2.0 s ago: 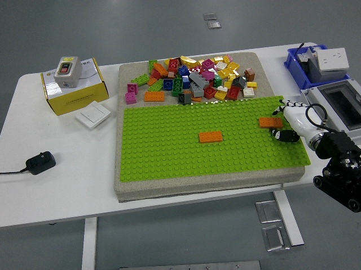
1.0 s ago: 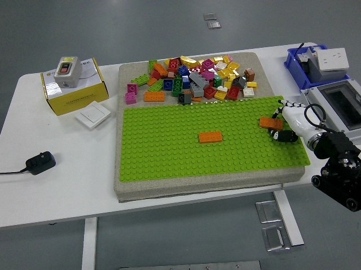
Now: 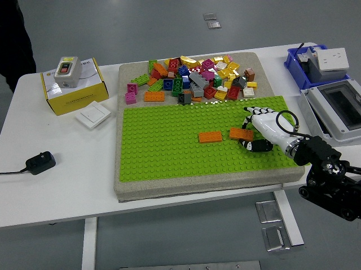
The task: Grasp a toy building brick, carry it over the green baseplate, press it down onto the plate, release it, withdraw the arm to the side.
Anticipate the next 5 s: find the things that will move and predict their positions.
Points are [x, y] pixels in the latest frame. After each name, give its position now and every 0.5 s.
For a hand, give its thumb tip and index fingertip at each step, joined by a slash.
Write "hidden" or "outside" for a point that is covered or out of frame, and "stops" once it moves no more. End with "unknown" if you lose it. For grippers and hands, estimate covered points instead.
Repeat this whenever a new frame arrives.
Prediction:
orange toy brick: [241, 134] [236, 136] [233, 135] stops
white and black robot hand: [240, 141]/[243, 128] [235, 142]/[238, 130] [234, 142]/[234, 127] [234, 142]/[231, 124] [231, 132]/[230, 111] [230, 137]/[232, 126] [230, 141]/[233, 131] [228, 145]/[232, 134] [230, 140]/[234, 131] [244, 108]/[248, 101] [313, 102]/[322, 95]
human hand on the left: outside [109, 30]/[112, 38] [118, 47]/[116, 55] [158, 46]/[155, 54] [217, 39]/[215, 44] [223, 52]/[227, 54] [203, 55]/[202, 63] [193, 63]/[192, 74] [192, 79]/[196, 92] [231, 80]/[234, 94] [222, 76]/[227, 87]
human hand on the right: outside outside outside [232, 2]/[236, 5] [235, 4]/[237, 11] [236, 12]/[235, 17] [237, 14]/[236, 18] [237, 15]/[236, 19] [239, 15]/[237, 20] [237, 14]/[236, 19] [236, 13]/[235, 18]

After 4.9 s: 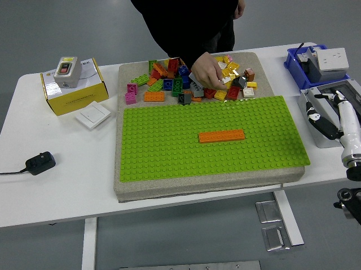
white and black robot hand: [308, 103]/[315, 96] [331, 98]/[346, 92] [328, 101]/[342, 94] [325, 102]/[340, 96] [329, 100]/[341, 98] [315, 121]/[315, 110] [274, 119]/[275, 106] [296, 111]/[285, 101] [315, 104]/[298, 95] [326, 99]/[309, 92] [324, 100]/[308, 96]
human hand on the left: [222, 78]/[226, 88] [225, 69]/[231, 80] [147, 28]/[149, 37] outside outside outside outside outside outside outside outside
human hand on the right: [236, 13]/[235, 19] [236, 13]/[234, 17] [234, 27]/[236, 30] [169, 47]/[173, 51] outside outside outside outside outside outside outside

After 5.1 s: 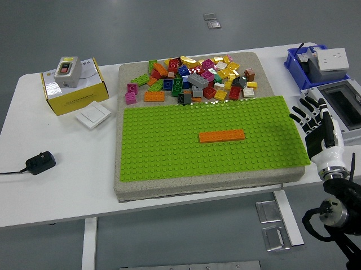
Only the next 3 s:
white and black robot hand: [322, 101]/[306, 98] [315, 102]/[298, 100] [309, 104]/[292, 102] [292, 100]/[275, 98] [306, 100]/[289, 98] stops

